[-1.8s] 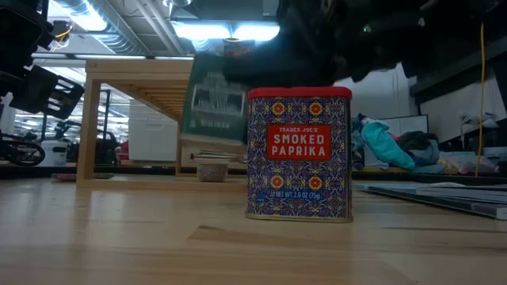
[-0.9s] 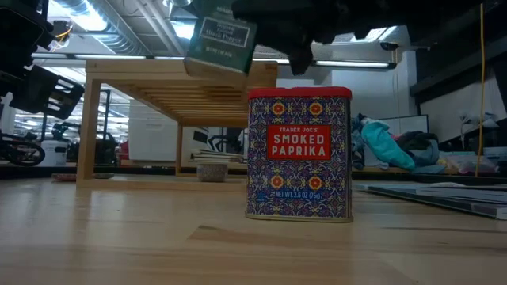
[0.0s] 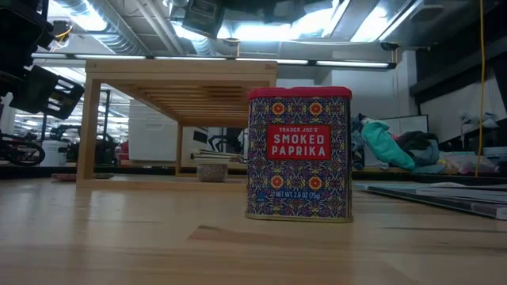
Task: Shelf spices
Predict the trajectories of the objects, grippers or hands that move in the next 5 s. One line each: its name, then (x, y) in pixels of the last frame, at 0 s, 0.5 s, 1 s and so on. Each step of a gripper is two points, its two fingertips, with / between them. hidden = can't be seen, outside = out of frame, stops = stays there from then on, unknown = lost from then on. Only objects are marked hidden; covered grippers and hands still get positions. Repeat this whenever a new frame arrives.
green black pepper tin: (206, 9) (172, 47) (170, 58) stops
robot's right gripper: outside/(213, 1) (173, 33)/(179, 39) (171, 45)/(176, 50) (167, 38)/(176, 46) (165, 24)/(177, 35) outside/(203, 8) outside outside outside/(303, 8) (306, 7)/(319, 34) (319, 43)/(331, 71)

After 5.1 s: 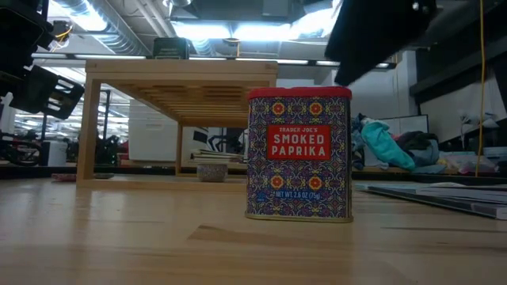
smoked paprika tin: (299, 154) (299, 154) (290, 132) (274, 95) (257, 59) (219, 28) (192, 18) (182, 38) (180, 44) stops
robot's right gripper: (319, 61)/(332, 84) (318, 101)/(331, 119) (280, 127)/(296, 153) (260, 107)/(270, 135) (233, 36)/(244, 71) outside (178, 15)/(185, 29) (175, 21)/(181, 35) (170, 11)/(181, 32) outside outside

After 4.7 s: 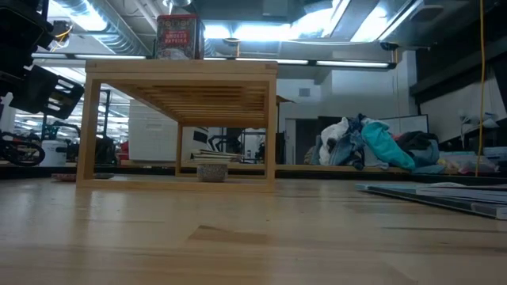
robot's right gripper: outside outside outside/(320, 13) (381, 49)/(364, 65) (428, 59)/(390, 79) (463, 37)/(410, 58) stops

